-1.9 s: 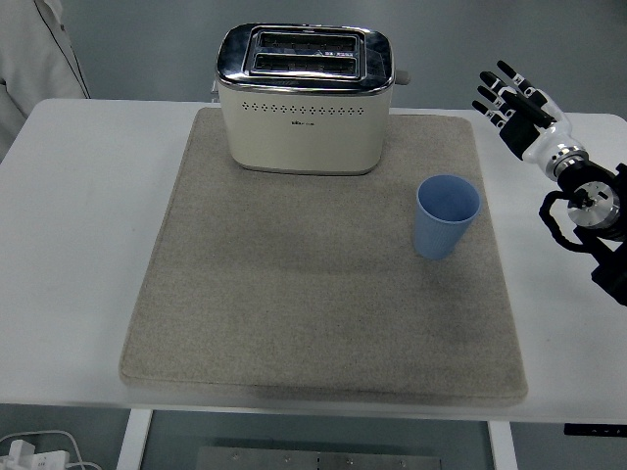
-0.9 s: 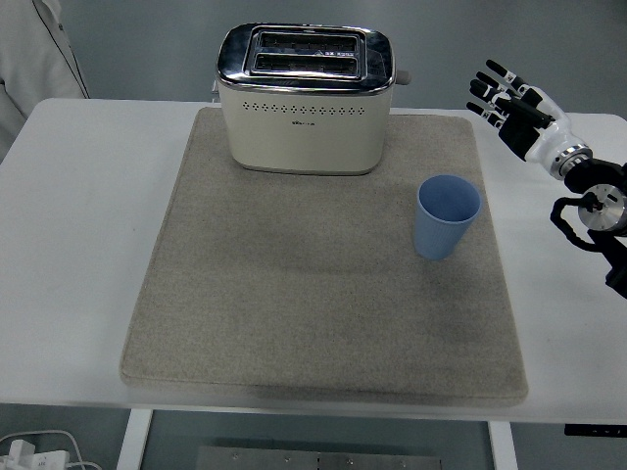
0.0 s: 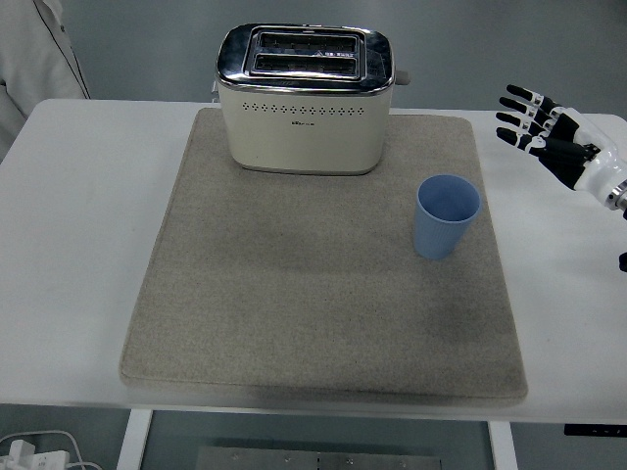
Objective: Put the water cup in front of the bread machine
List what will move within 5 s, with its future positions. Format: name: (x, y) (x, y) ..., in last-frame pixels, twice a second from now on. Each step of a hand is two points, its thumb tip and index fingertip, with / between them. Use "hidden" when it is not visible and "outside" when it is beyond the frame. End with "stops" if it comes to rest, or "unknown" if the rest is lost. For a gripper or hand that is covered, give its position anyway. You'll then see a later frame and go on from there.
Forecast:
blue plastic cup: (445, 215) (445, 215) (445, 215) (445, 215) (441, 215) (436, 214) (433, 212) (432, 212) (430, 210) (432, 203) (428, 188)
black and white robot hand: (520, 145)/(508, 88) (510, 172)/(511, 115) (492, 214)/(488, 151) (460, 229)/(461, 168) (433, 231)/(433, 170) (420, 229)/(421, 167) (417, 224)/(418, 162) (417, 224)/(418, 162) (413, 223)/(415, 161) (414, 215)/(416, 154) (409, 199)/(412, 138)

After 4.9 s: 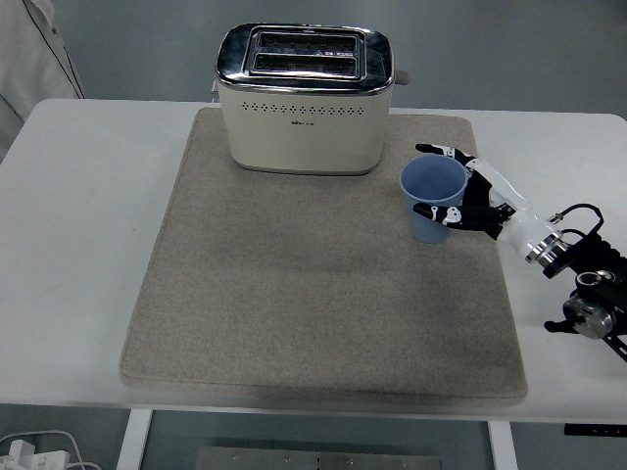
blue plastic cup: (433, 196) (408, 159) (339, 170) (296, 172) (292, 176) (304, 181) (305, 187) stops
black and white robot hand: (414, 208)/(417, 147) (391, 169)/(393, 105) (320, 180)/(320, 116) (276, 181)/(278, 118) (269, 182)/(274, 125) (279, 184)/(287, 130) (278, 191)/(285, 137) stops

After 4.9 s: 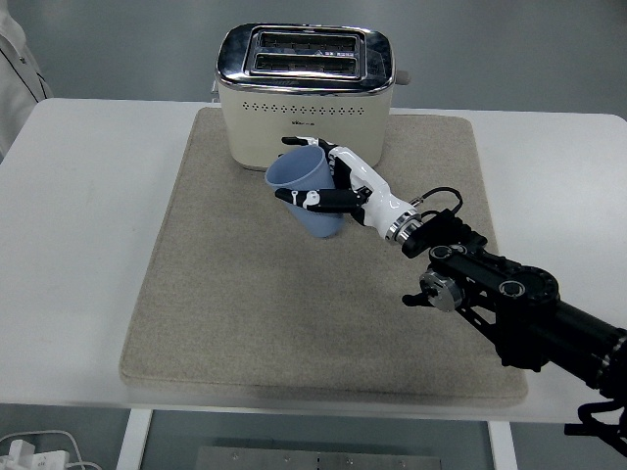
blue plastic cup: (305, 190) (304, 189) (303, 188) (301, 187) (299, 187) (298, 189) (298, 202) (300, 203) stops
black and white robot hand: (276, 193)/(283, 140) (274, 193)/(281, 139) (274, 191)/(280, 137) (273, 193)/(279, 137) (272, 194)/(277, 137) (270, 196)/(276, 137) (269, 195)/(277, 132) (272, 191)/(277, 128) (304, 179)/(311, 117) (315, 169)/(317, 105) (364, 134)/(367, 68)

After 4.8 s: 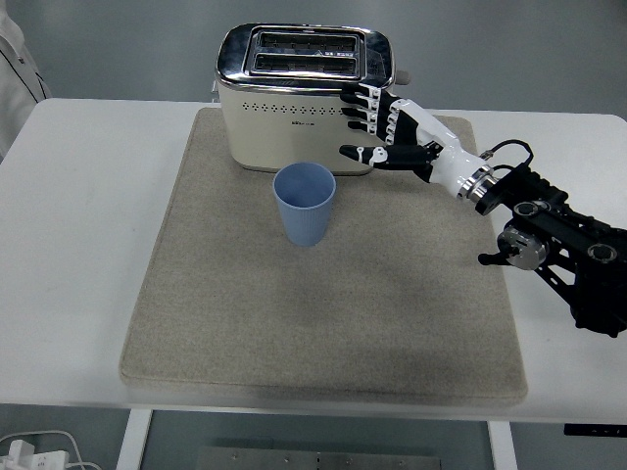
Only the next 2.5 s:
black and white robot hand: (341, 150)/(342, 87) (394, 112)/(401, 43) (422, 99)/(444, 41) (441, 95)/(469, 66) (467, 94)/(474, 59) (469, 96)/(477, 62)

